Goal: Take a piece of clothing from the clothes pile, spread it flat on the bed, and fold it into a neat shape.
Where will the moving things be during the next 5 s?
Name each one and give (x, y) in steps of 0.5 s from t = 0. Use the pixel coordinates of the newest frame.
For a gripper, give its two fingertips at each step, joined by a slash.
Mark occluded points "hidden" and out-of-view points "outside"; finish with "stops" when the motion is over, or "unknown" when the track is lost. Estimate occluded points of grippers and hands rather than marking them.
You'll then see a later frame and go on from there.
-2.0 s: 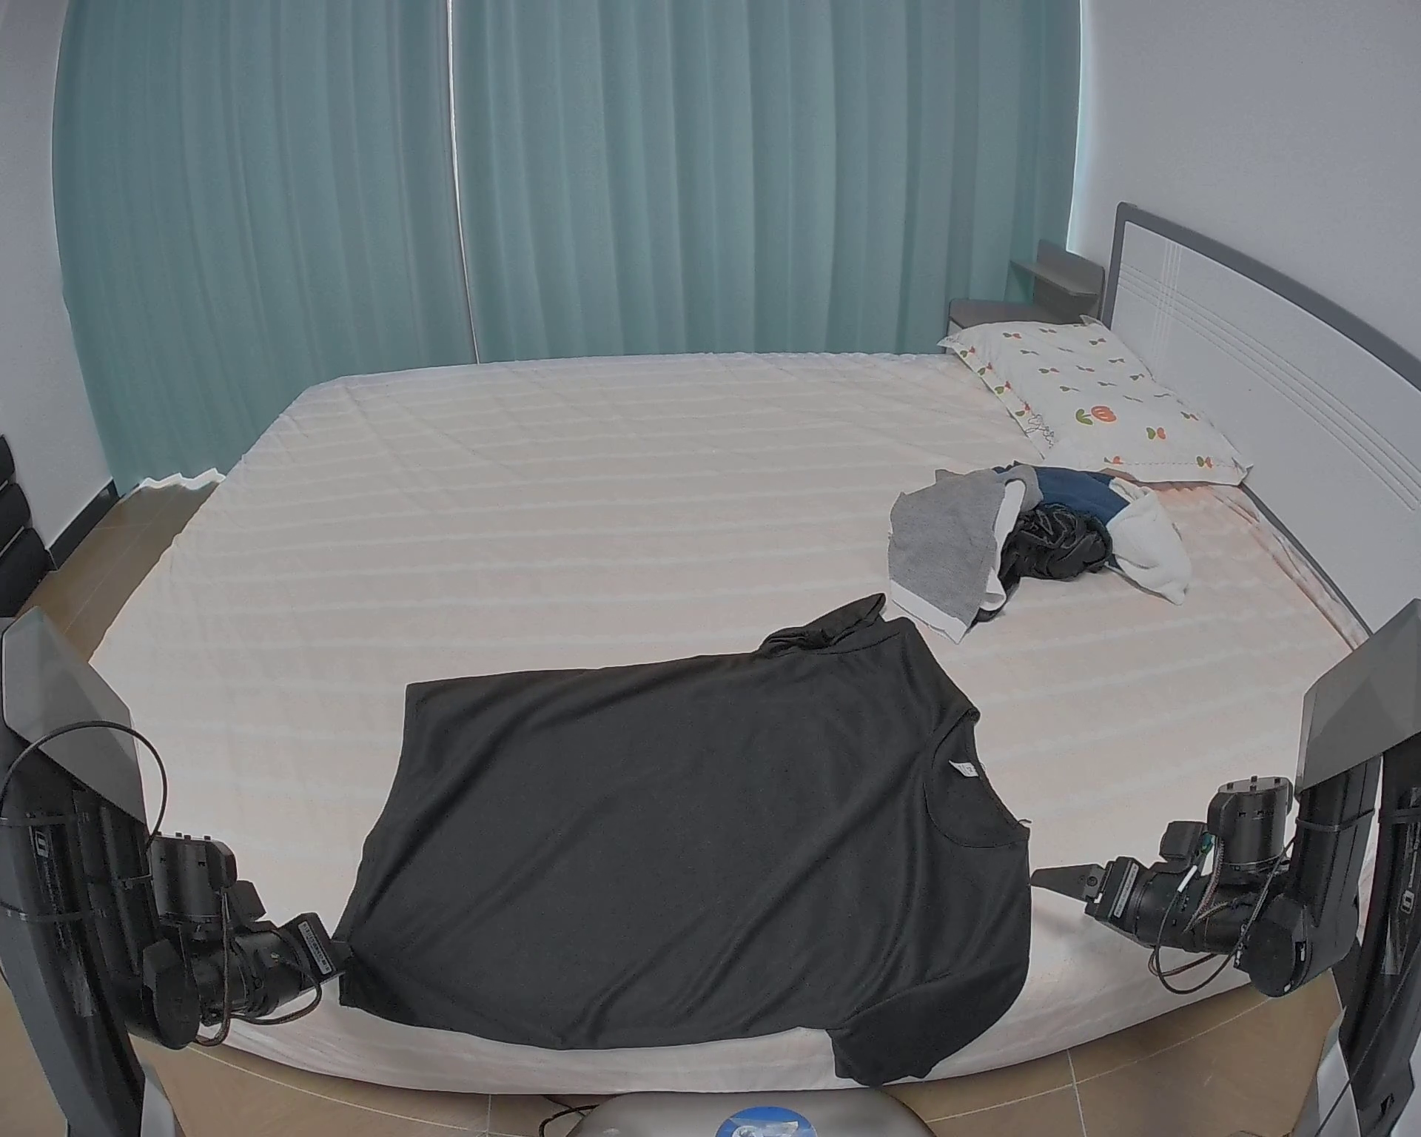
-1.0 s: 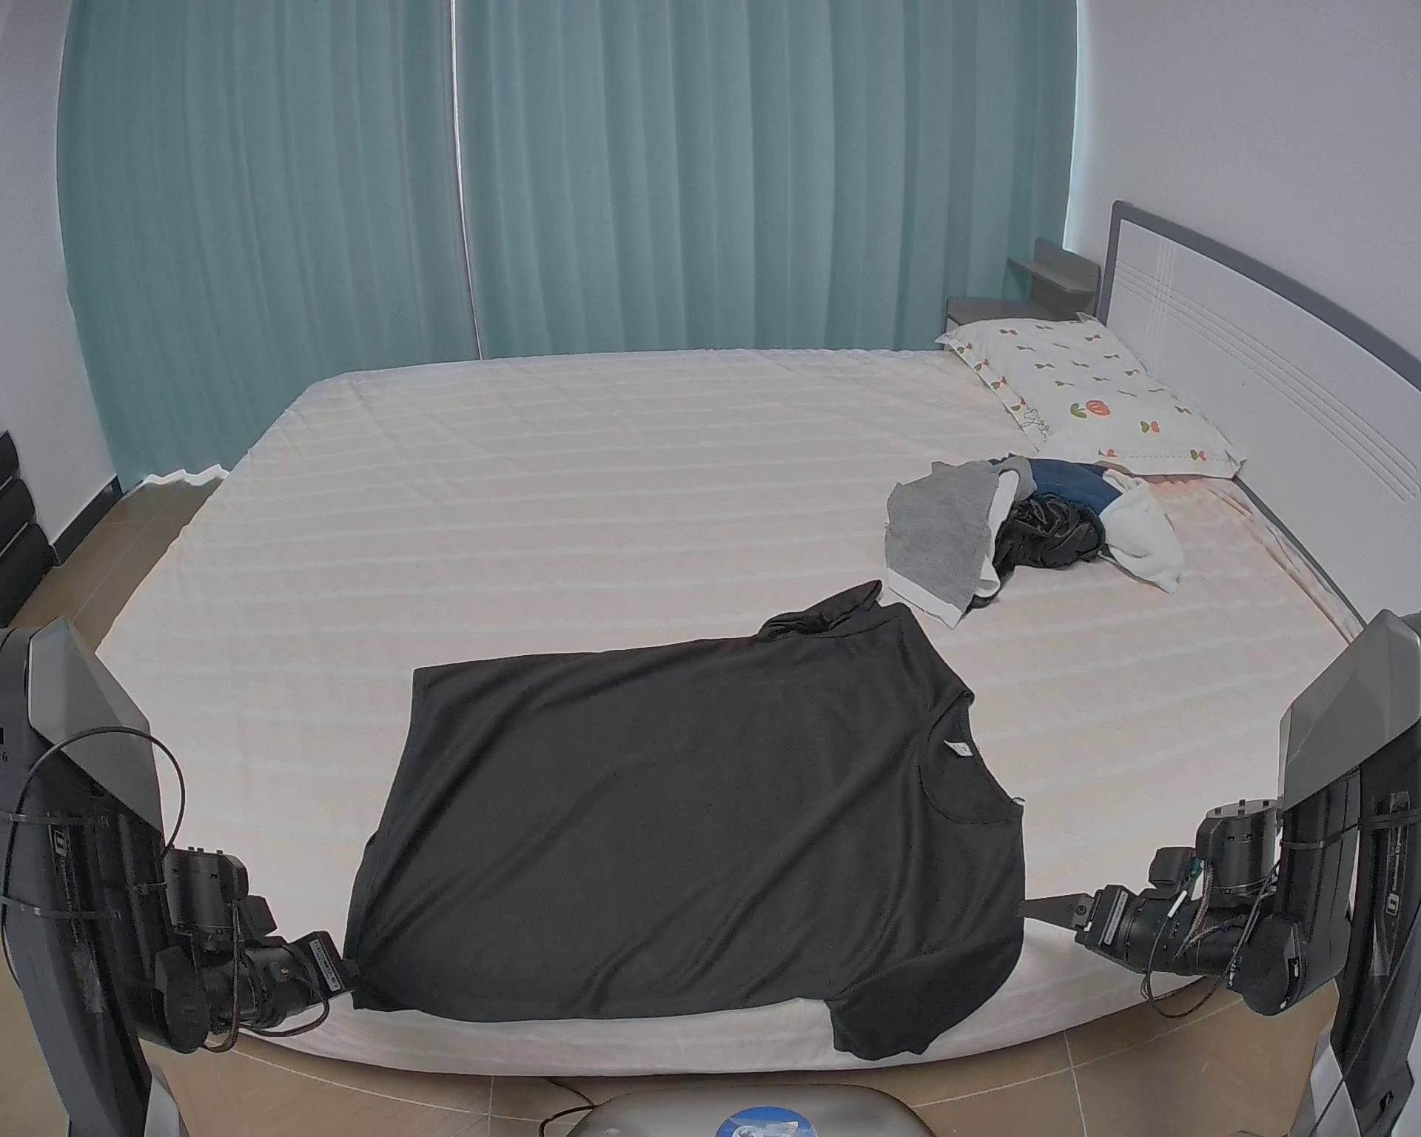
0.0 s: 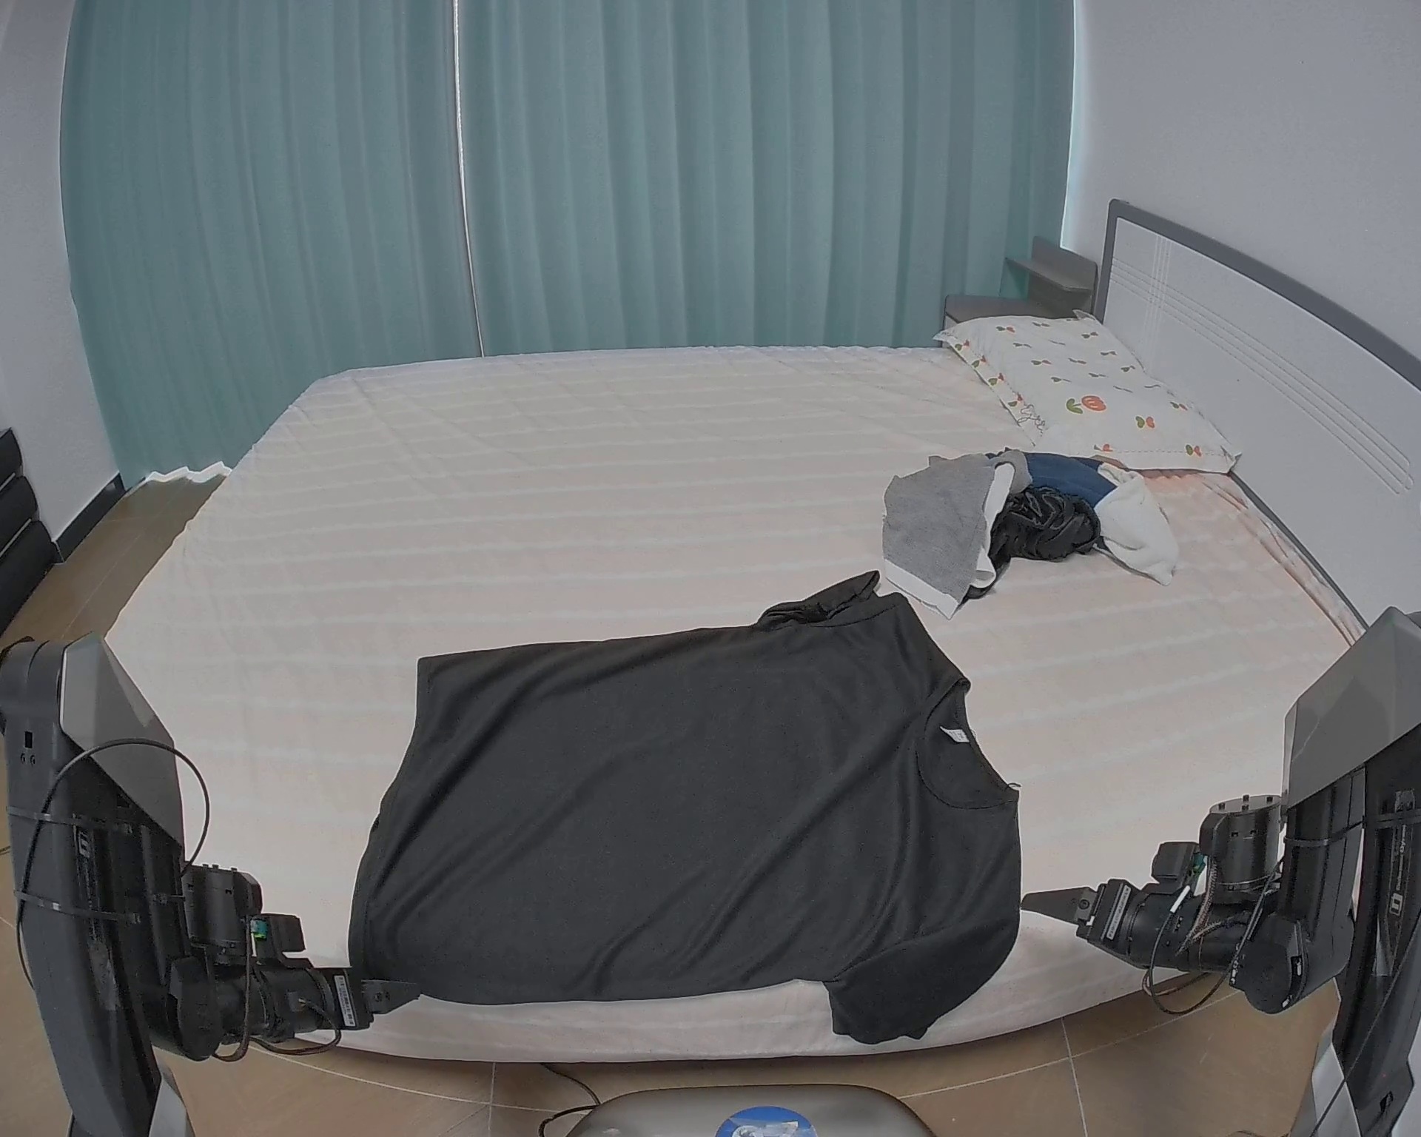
robot's left gripper: (335, 989)/(413, 988) (356, 982)/(434, 979) (357, 983)/(436, 987) (360, 976)/(432, 977) (376, 992)/(381, 991) (364, 926)/(368, 926) (373, 900)/(377, 897) (369, 896)/(372, 893) (356, 885)/(359, 882) stops
robot's right gripper: (1028, 894)/(1082, 924) (1028, 894)/(1081, 924) (1028, 892)/(1082, 922) (1028, 890)/(1082, 920) (1028, 892)/(1082, 922) (1021, 898)/(1075, 926) (995, 876)/(1054, 904) (991, 845)/(1004, 851) (996, 767)/(999, 769) (976, 749)/(1033, 783) (985, 829)/(1043, 852)

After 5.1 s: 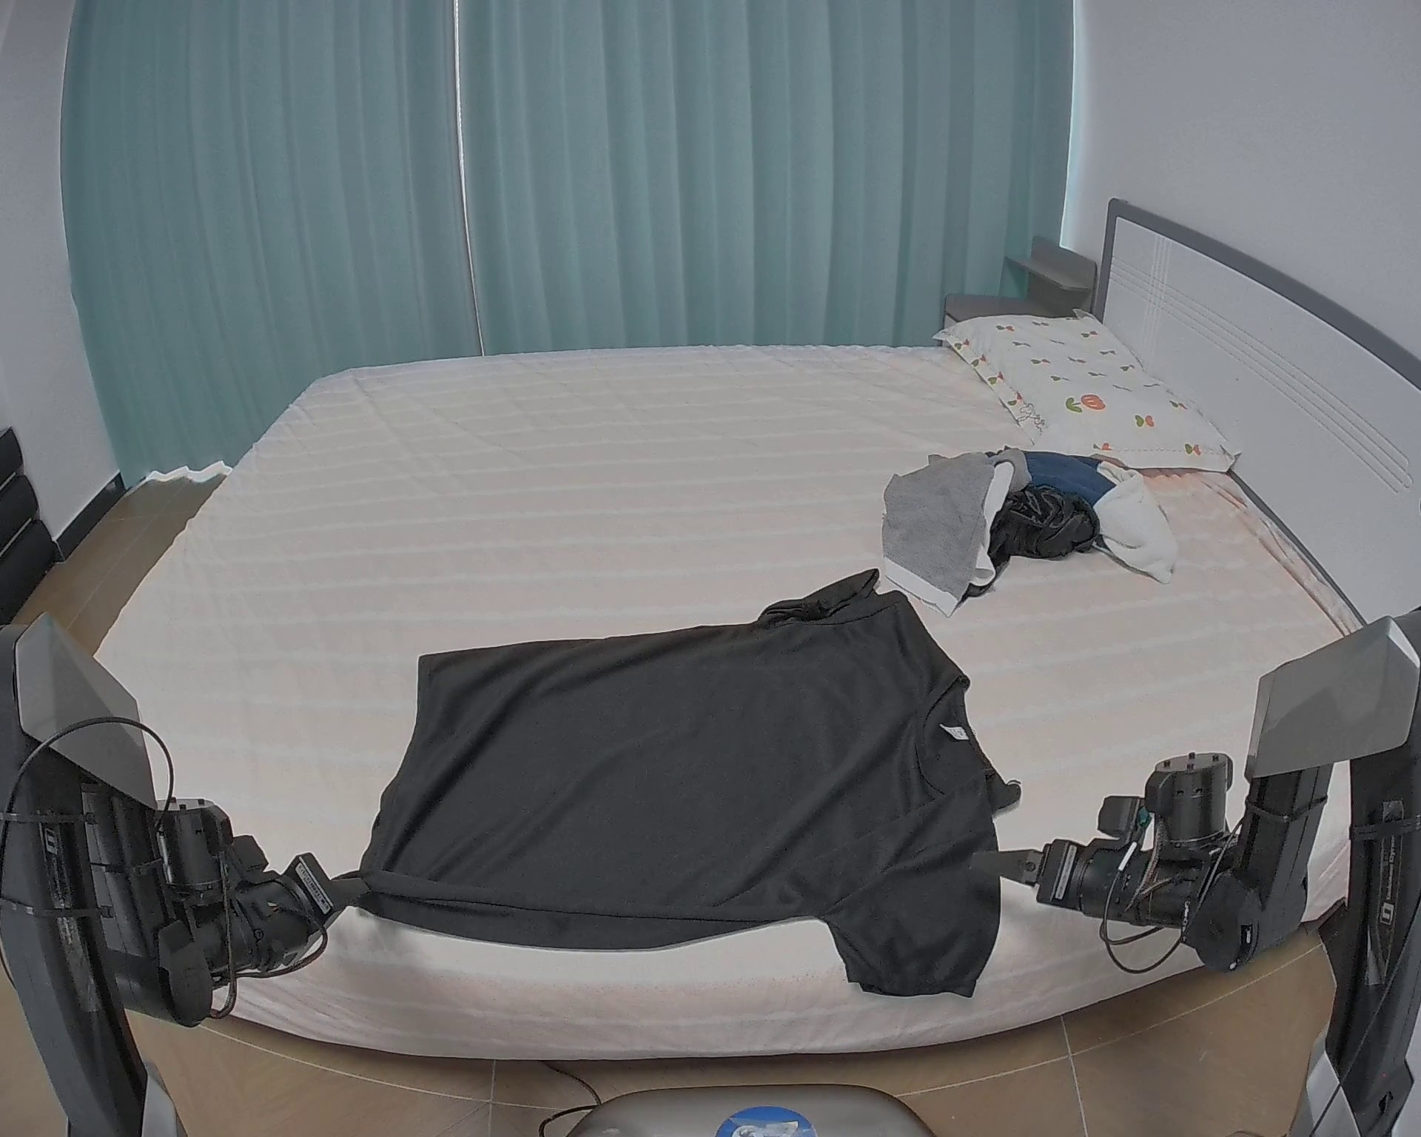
black T-shirt: (710, 784) (710, 784) (710, 784) (715, 788) (719, 792) (720, 796) (716, 804) (708, 824) (703, 839) (702, 832) (705, 798)
robot's left gripper: (361, 887)/(363, 884) (362, 888)/(365, 885) (363, 889)/(366, 886) (363, 892)/(366, 889) (351, 902)/(354, 900) (331, 913)/(336, 912) (305, 920)/(310, 919) (301, 956)/(306, 956) (314, 1006)/(319, 1007) (310, 987)/(315, 988) (306, 883)/(310, 880)
robot's right gripper: (977, 850)/(1036, 868) (948, 890)/(1011, 901) (937, 898)/(996, 907) (979, 901)/(983, 901) (1034, 915)/(1037, 916) (1055, 946)/(1058, 946) (1057, 961)/(1060, 960) (1060, 989)/(1063, 988) (1068, 1007)/(1071, 1005) (1073, 987)/(1076, 985) (1069, 879)/(1072, 879)

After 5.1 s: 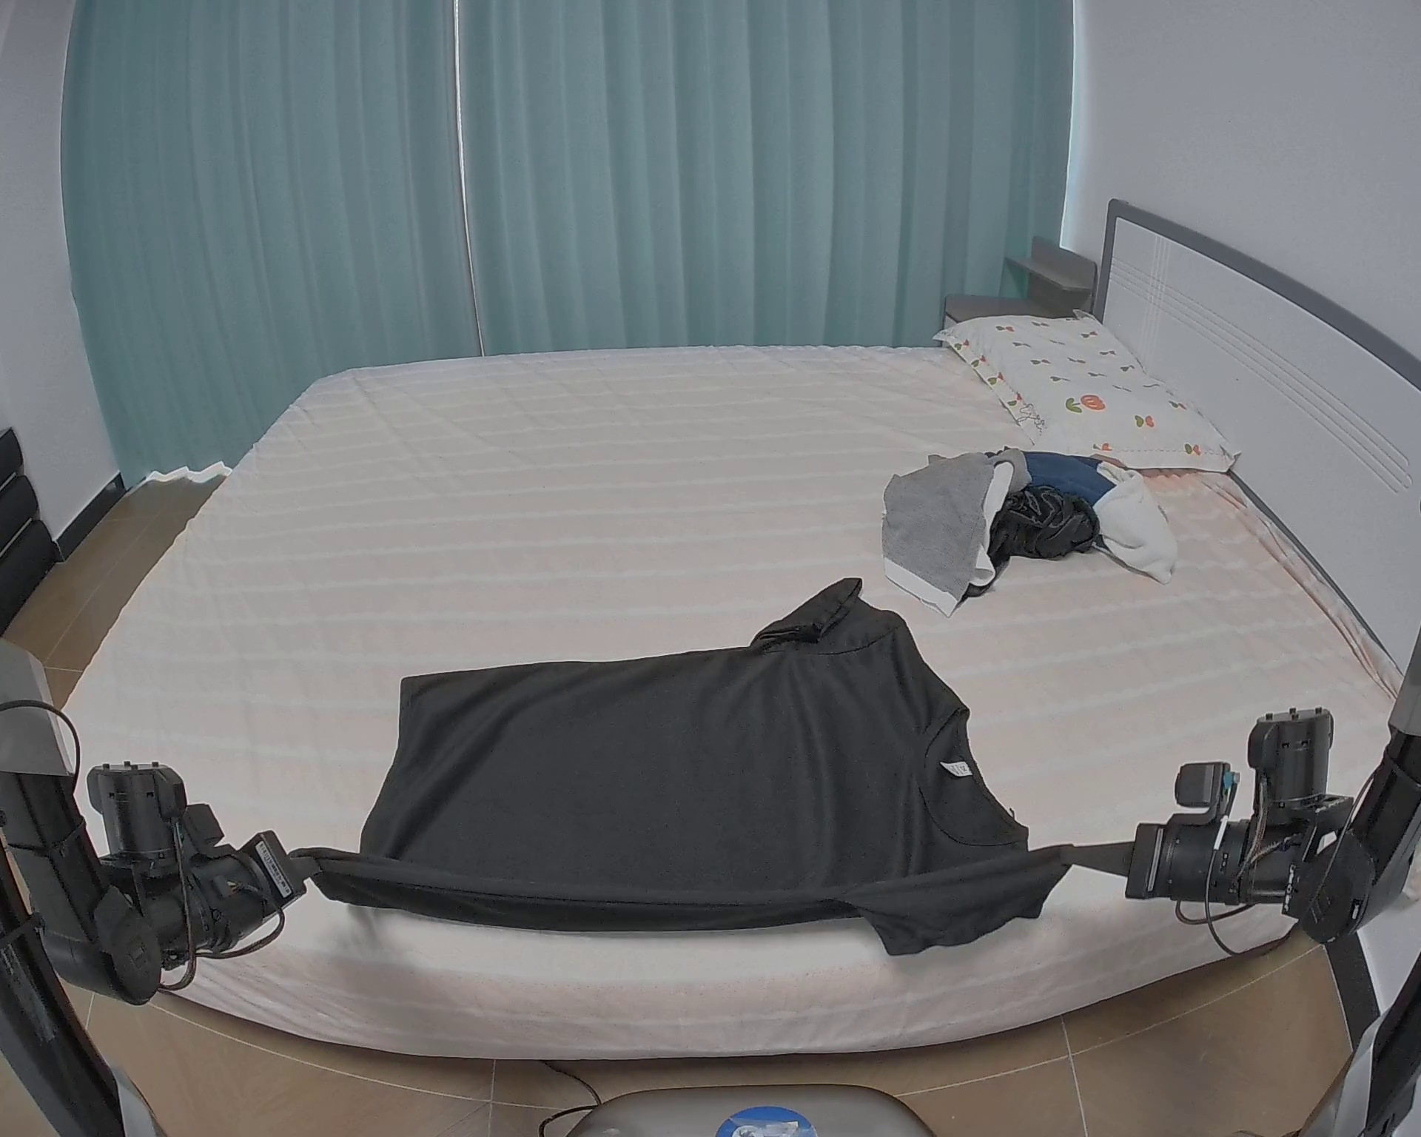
robot's left gripper: (310, 867)/(314, 864) (309, 840)/(313, 837) (330, 813)/(334, 809) (364, 796)/(367, 793) (388, 799)/(391, 795) (387, 799)/(393, 792) (364, 827)/(410, 760) (343, 809)/(370, 725) stops
robot's right gripper: (1069, 847)/(1072, 847) (1080, 811)/(1083, 811) (1059, 785)/(1062, 786) (1031, 762)/(1034, 762) (1003, 766)/(1006, 767) (992, 768)/(998, 771) (988, 734)/(1041, 781) (1008, 769)/(1052, 834) (927, 808)/(987, 862) (913, 841)/(977, 891) (905, 833)/(970, 883)

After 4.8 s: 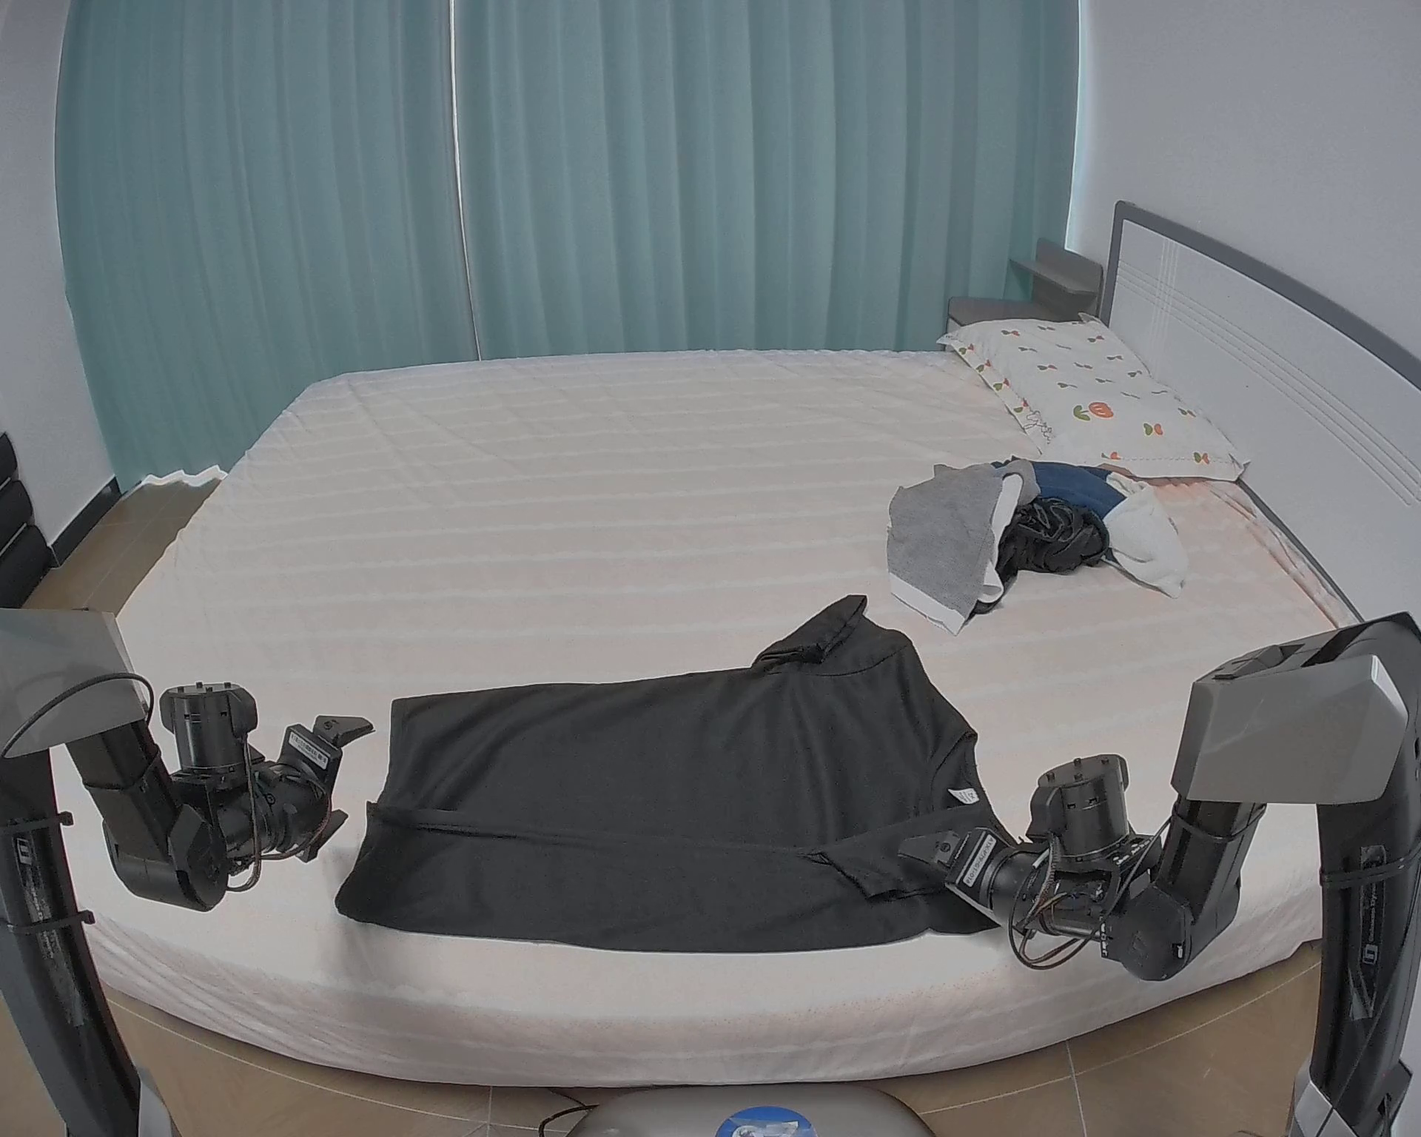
black T-shirt: (702, 811) (702, 811) (702, 811) (702, 811) (702, 811) (702, 833) (702, 857) stops
robot's left gripper: (343, 810)/(368, 726) (343, 810)/(368, 725) (344, 811)/(368, 726) (344, 812)/(369, 728) (345, 812)/(370, 728) (344, 811)/(370, 727) (349, 850)/(397, 786) (351, 888)/(408, 834) (348, 879)/(406, 829) (365, 864)/(369, 861) (365, 866)/(369, 863)
robot's right gripper: (909, 839)/(974, 889) (913, 841)/(962, 877) (940, 860)/(944, 863) (948, 882)/(952, 885) (928, 847)/(995, 895) (969, 787)/(1028, 838) (966, 821)/(1027, 866) (966, 840)/(1027, 874) (962, 847)/(1024, 880) (951, 837)/(1013, 864) (941, 843)/(1005, 857)

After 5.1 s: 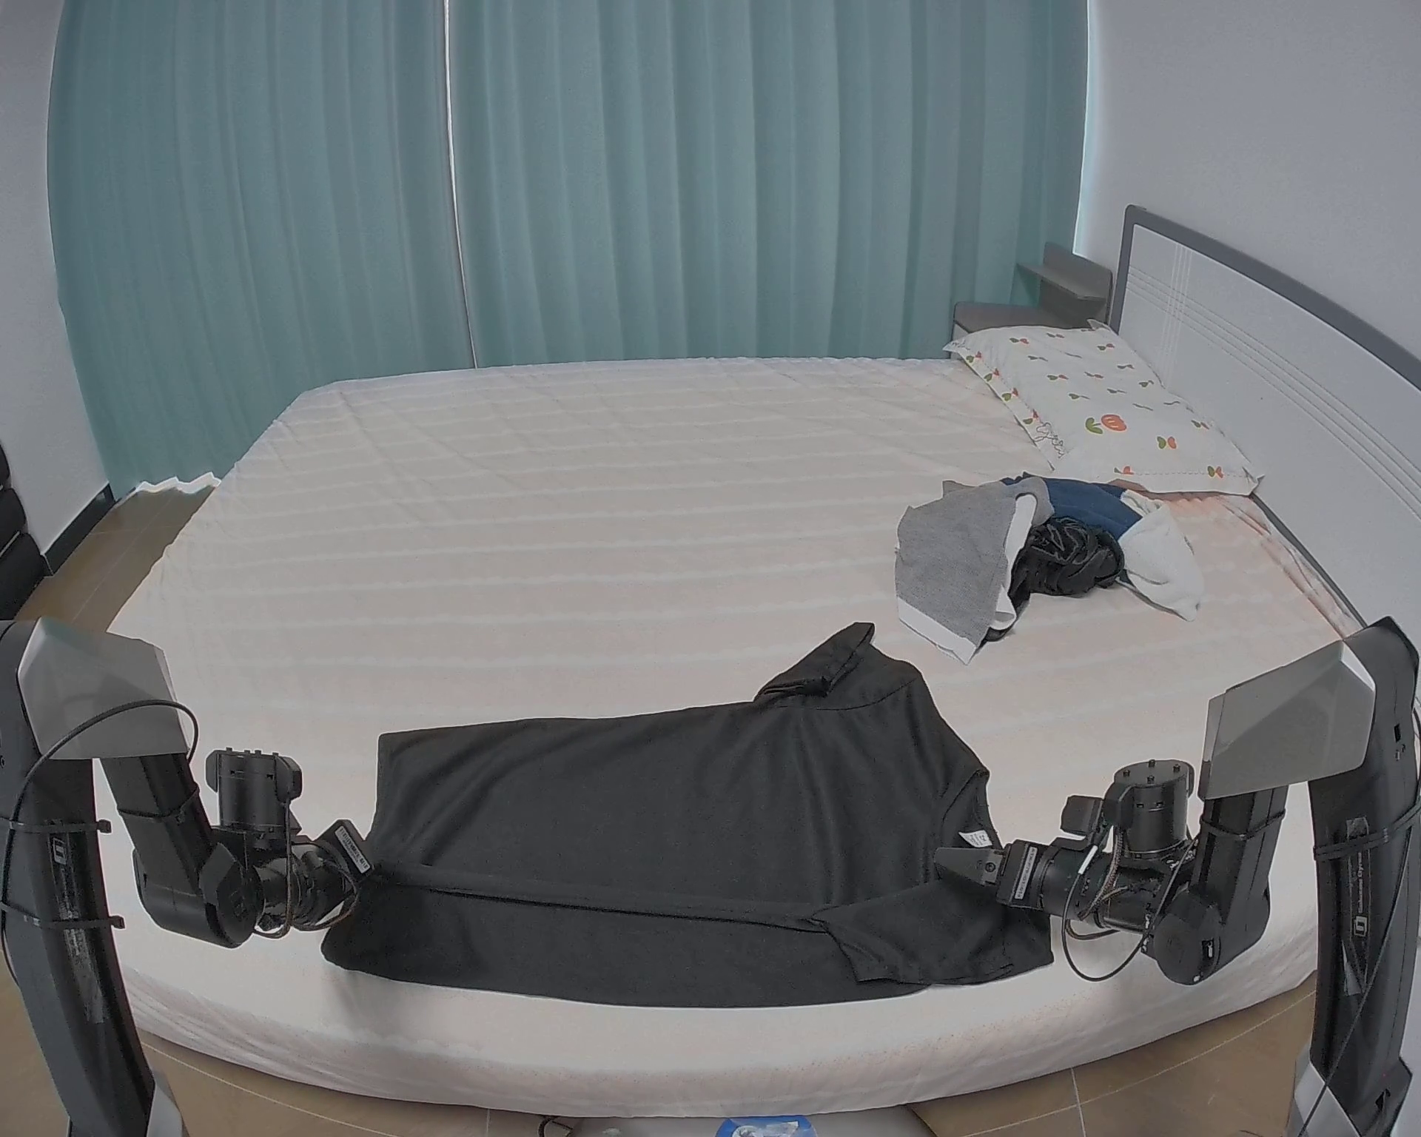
black T-shirt: (702, 857) (702, 857) (702, 854) (702, 851) (702, 850) (702, 850) (700, 819) (699, 793) stops
robot's left gripper: (366, 867)/(369, 864) (366, 867)/(369, 864) (366, 868)/(369, 865) (361, 868)/(365, 865) (361, 869)/(365, 866) (335, 892)/(395, 842) (336, 884)/(393, 827) (337, 892)/(393, 833) (351, 917)/(417, 864) (356, 906)/(414, 861) (380, 884)/(384, 881)
robot's right gripper: (942, 845)/(1006, 858) (951, 863)/(995, 870) (991, 847)/(995, 847) (997, 812)/(1001, 813) (986, 817)/(989, 818) (956, 808)/(1013, 829) (978, 790)/(1027, 831) (980, 790)/(1029, 832) (972, 807)/(1023, 847) (963, 831)/(1018, 867) (955, 854)/(1021, 890)

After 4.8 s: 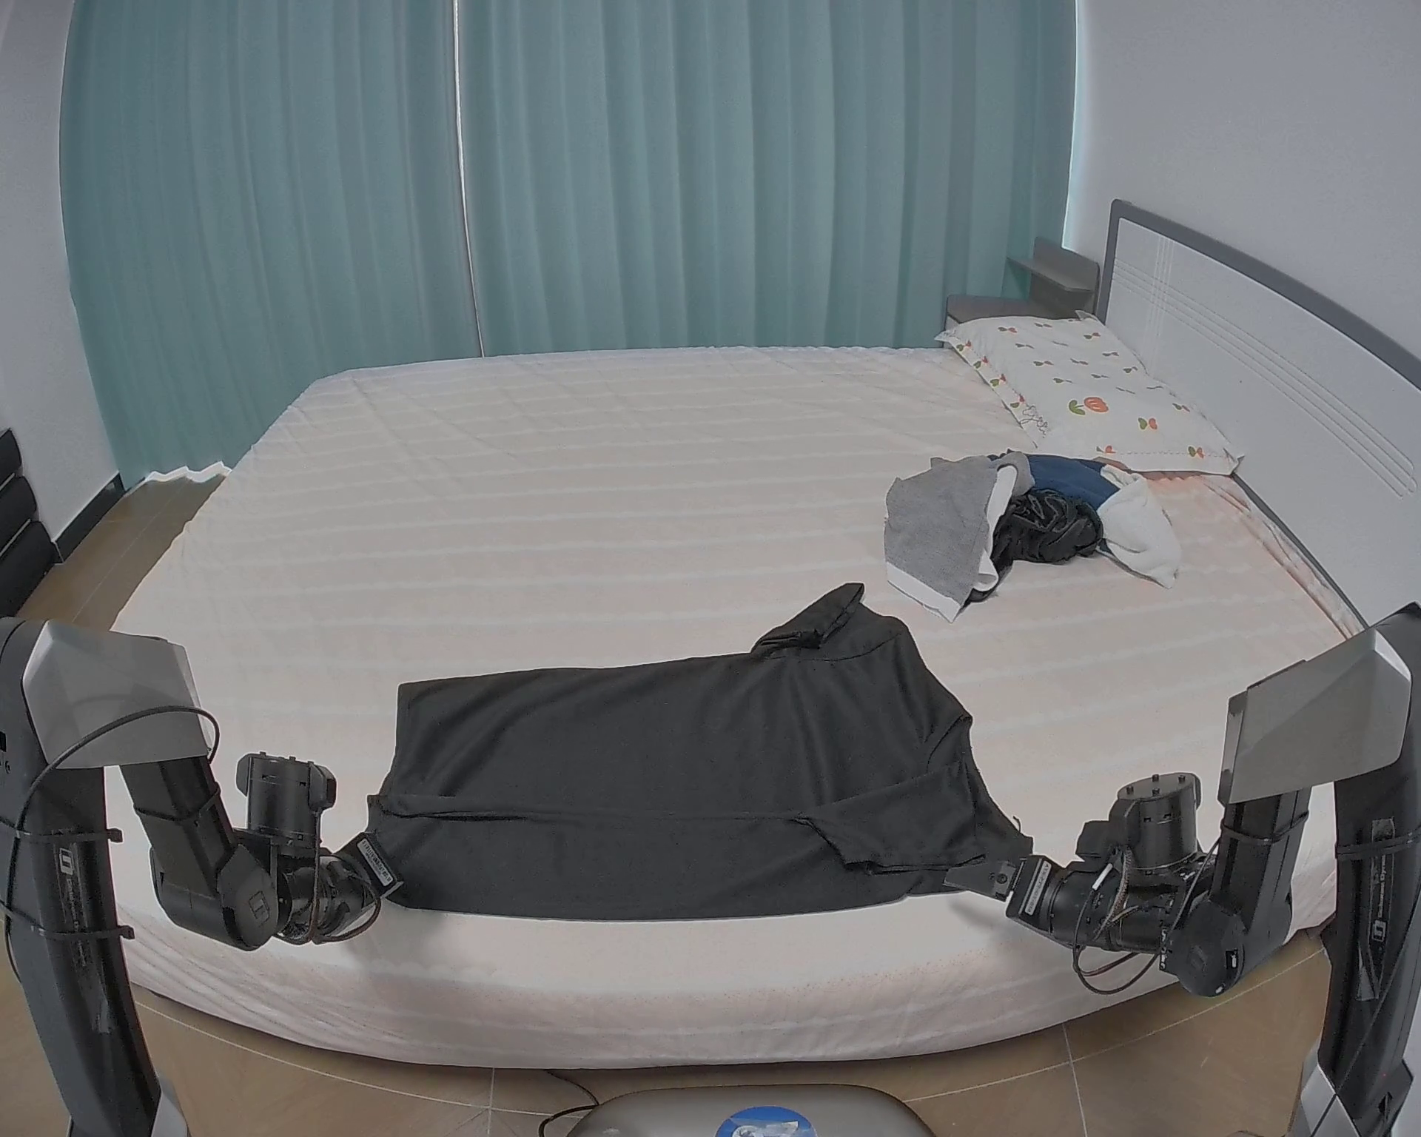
black T-shirt: (699, 784) (699, 784) (699, 784) (699, 786) (699, 797) (698, 810) (697, 817) (697, 819) (697, 873) stops
robot's left gripper: (381, 884)/(385, 881) (378, 883)/(382, 881) (375, 882)/(379, 879) (364, 881)/(367, 879) (351, 913)/(356, 911) (346, 923)/(361, 916) (304, 919)/(382, 884) (304, 863)/(366, 804) (323, 837)/(372, 765) (337, 776)/(378, 701) (356, 755)/(408, 697)
robot's right gripper: (954, 867)/(1016, 902) (940, 845)/(1008, 881) (971, 855)/(982, 861) (995, 861)/(998, 863) (1011, 866)/(1015, 868) (1004, 884)/(1019, 888) (987, 819)/(1063, 847) (1005, 773)/(1075, 808) (996, 771)/(1060, 813) (1001, 762)/(1056, 813) (1005, 755)/(1053, 810)

